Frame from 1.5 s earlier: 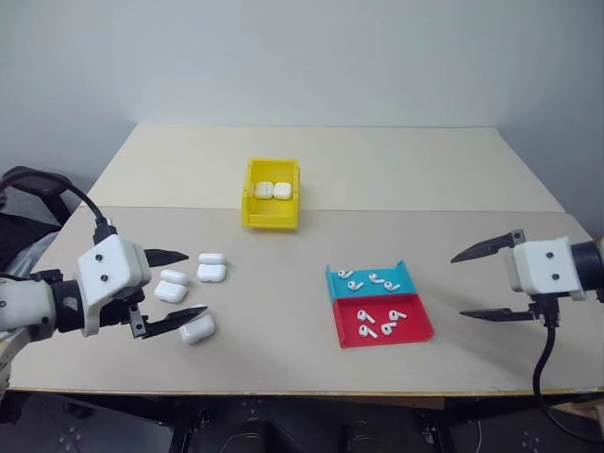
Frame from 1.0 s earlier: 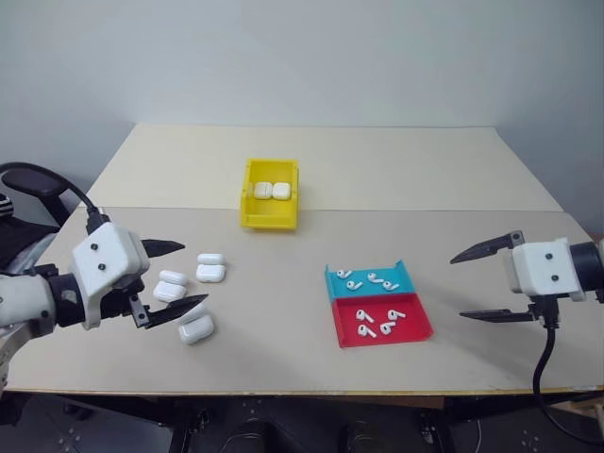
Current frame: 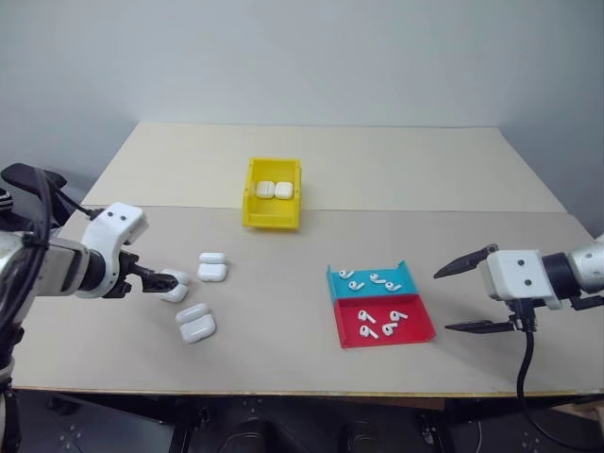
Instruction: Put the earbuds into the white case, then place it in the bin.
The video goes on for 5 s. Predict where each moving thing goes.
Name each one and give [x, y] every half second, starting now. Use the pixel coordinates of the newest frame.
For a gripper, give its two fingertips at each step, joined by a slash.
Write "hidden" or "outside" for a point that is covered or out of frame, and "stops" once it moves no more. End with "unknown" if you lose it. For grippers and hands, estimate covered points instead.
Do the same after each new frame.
white earbud case: [172, 286] [172, 286] [172, 286] [172, 286] [172, 286] [172, 280] [240, 214] [271, 270] [273, 296] stops
left gripper: [139, 258]/[177, 282] [147, 264]/[184, 286] [156, 271]/[190, 290] [162, 277]/[194, 293] [158, 288]/[187, 296] [157, 283]/[185, 292] [229, 210]/[258, 237] [263, 258]/[289, 293] [268, 278]/[289, 318] stops
right gripper: [433, 277]/[444, 327] [430, 280]/[440, 330] [428, 284]/[436, 333] [426, 287]/[433, 336] [424, 288]/[431, 337] [425, 286]/[432, 335] [423, 270]/[438, 321] [396, 290]/[419, 335] [385, 305]/[406, 341] [385, 312]/[403, 341] [383, 319]/[398, 340]

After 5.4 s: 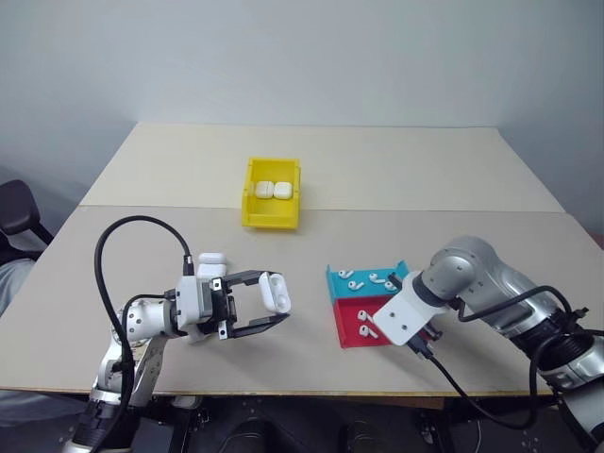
white earbud case: [275, 293] [273, 294] [275, 288] [294, 272] [314, 262] [316, 262] [317, 264] [314, 274] [273, 303] [276, 306] [282, 305]
white earbud: hidden hidden [371, 302] [368, 231] [357, 197] [336, 227] [322, 248] [320, 262] [278, 292] [281, 294] [286, 293]
left gripper: [270, 276]/[290, 314] [269, 276]/[288, 316] [271, 270]/[291, 309] [290, 253]/[312, 298] [309, 242]/[332, 293] [311, 242]/[334, 294] [312, 243]/[334, 296] [311, 252]/[328, 302] [271, 283]/[285, 326] [273, 287]/[289, 328] [279, 285]/[295, 327]
right gripper: [382, 323]/[394, 338] [384, 325]/[390, 334] [371, 305]/[377, 317] [363, 222]/[362, 241] [350, 186]/[347, 209] [330, 216]/[328, 238] [318, 236]/[318, 258] [325, 243]/[325, 277] [368, 249]/[372, 272] [366, 266]/[372, 283] [367, 268]/[373, 284]

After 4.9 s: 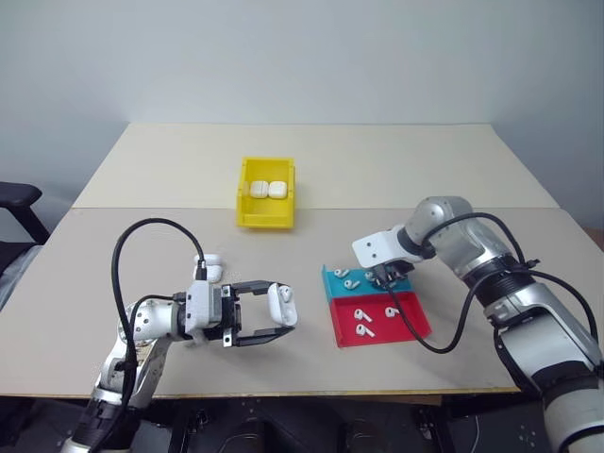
white earbud case: [282, 305] [283, 304] [284, 304] [284, 304] [285, 303] [285, 303] [304, 278] [331, 259] [337, 257] stops
white earbud: [286, 293] [287, 293] [288, 293] [288, 293] [289, 292] [289, 292] [308, 266] [337, 247] [342, 246] stops
white earbud: [373, 277] [373, 277] [373, 277] [372, 277] [372, 277] [370, 277] [383, 230] [390, 211] [359, 244] [348, 259] [346, 269]
left gripper: [278, 285]/[294, 327] [279, 285]/[295, 327] [280, 284]/[296, 327] [280, 284]/[296, 327] [281, 283]/[297, 326] [281, 283]/[297, 326] [300, 259]/[319, 304] [327, 240]/[347, 290] [332, 238]/[353, 288] stops
right gripper: [367, 268]/[373, 284] [367, 269]/[372, 284] [367, 269]/[372, 284] [368, 271]/[371, 282] [368, 272]/[371, 281] [367, 272]/[369, 281] [382, 223]/[379, 238] [392, 202]/[380, 223] [359, 235]/[352, 255] [348, 250]/[342, 270] [356, 249]/[350, 276]

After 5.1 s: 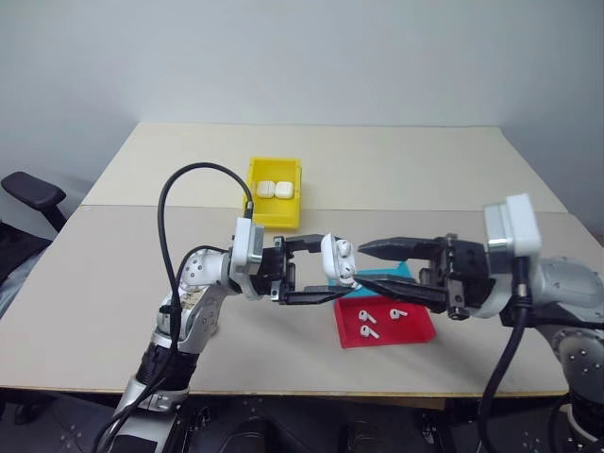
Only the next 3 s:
white earbud case: [339, 260] [357, 257] [358, 259] [343, 224] [282, 170] [276, 194] [275, 206]
white earbud: [346, 271] [364, 265] hidden hidden hidden hidden hidden
left gripper: [334, 241]/[356, 290] [348, 236]/[368, 283] [355, 238]/[368, 281] [334, 211]/[354, 244] [270, 174]/[294, 181] [262, 184]/[293, 185] [258, 202]/[281, 234]
right gripper: [358, 248]/[352, 277] [331, 242]/[328, 251] [333, 252]/[331, 258] [358, 215]/[358, 221] [385, 225]/[383, 229] [393, 228]/[391, 232] [438, 269]/[436, 274]

